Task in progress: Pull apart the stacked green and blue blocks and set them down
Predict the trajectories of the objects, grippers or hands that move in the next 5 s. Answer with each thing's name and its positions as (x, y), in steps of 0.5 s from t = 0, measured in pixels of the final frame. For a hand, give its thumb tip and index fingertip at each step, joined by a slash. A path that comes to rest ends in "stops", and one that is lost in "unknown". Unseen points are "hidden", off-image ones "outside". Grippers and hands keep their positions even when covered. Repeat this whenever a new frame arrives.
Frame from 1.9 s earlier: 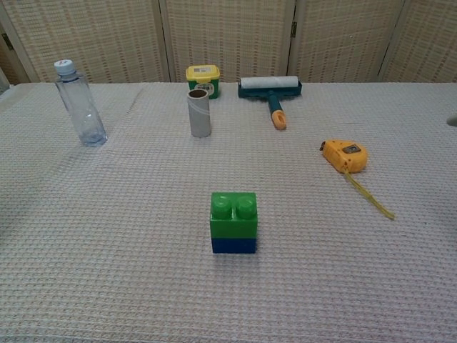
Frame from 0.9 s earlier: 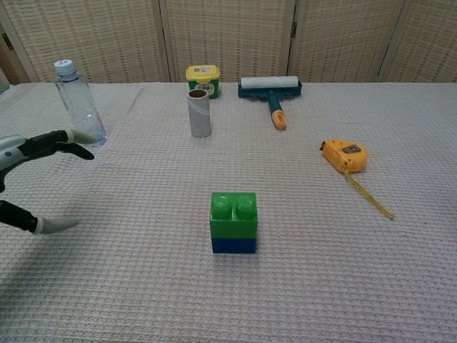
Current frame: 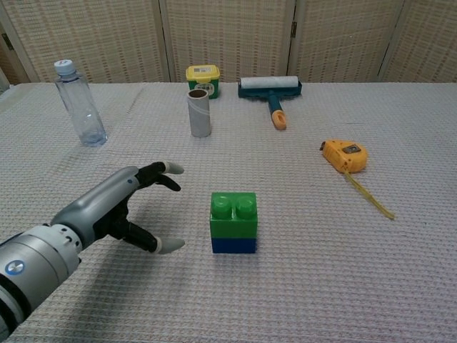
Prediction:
green toy block: (233, 215) (233, 215) (233, 215) (235, 216) (237, 212) (227, 189) (210, 133) (203, 110) (202, 98) (203, 99) (209, 103)
blue toy block: (234, 230) (234, 230) (234, 230) (235, 231) (235, 227) (226, 206) (213, 153) (207, 131) (207, 120) (208, 122) (214, 126)
left robot hand: (184, 243)/(184, 170) (214, 242)/(211, 170) (229, 236)/(224, 166) (235, 233)/(229, 165) (238, 228)/(231, 166) (228, 204)/(222, 149) (212, 147)/(205, 99) (205, 123)/(197, 78) (205, 112)/(196, 67) (206, 113)/(197, 68) (212, 117)/(203, 72)
right robot hand: outside outside outside outside outside outside (379, 146)/(351, 84) (332, 134)/(310, 78) (293, 131)/(278, 84) (260, 134)/(250, 94) (236, 138)/(232, 100)

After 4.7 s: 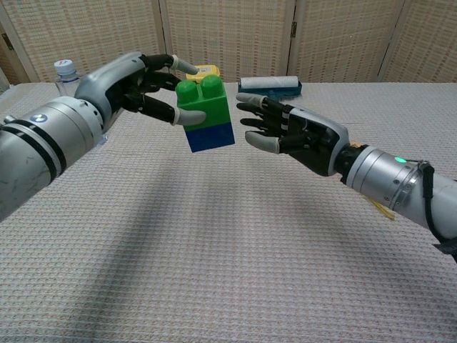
green toy block: (203, 103) (213, 103) (221, 108) (223, 103) (222, 80) (199, 71) (155, 115) (149, 168) (139, 182) stops
blue toy block: (208, 126) (218, 126) (216, 129) (215, 130) (217, 133) (226, 133) (268, 139) (298, 170) (244, 190) stops
left robot hand: (206, 116)/(198, 71) (216, 117)/(207, 72) (220, 120)/(212, 73) (223, 114)/(214, 68) (222, 91)/(212, 46) (198, 83)/(189, 37) (153, 128)/(151, 79) (144, 179)/(149, 131) (151, 182)/(154, 116) (72, 170)/(85, 93) (25, 163)/(43, 79)
right robot hand: (245, 135)/(236, 96) (231, 139)/(230, 102) (218, 146)/(224, 116) (217, 148)/(225, 118) (220, 151)/(227, 119) (232, 153)/(234, 112) (279, 159)/(266, 109) (310, 186)/(290, 144) (319, 189)/(283, 137) (392, 161)/(356, 97) (436, 144)/(399, 73)

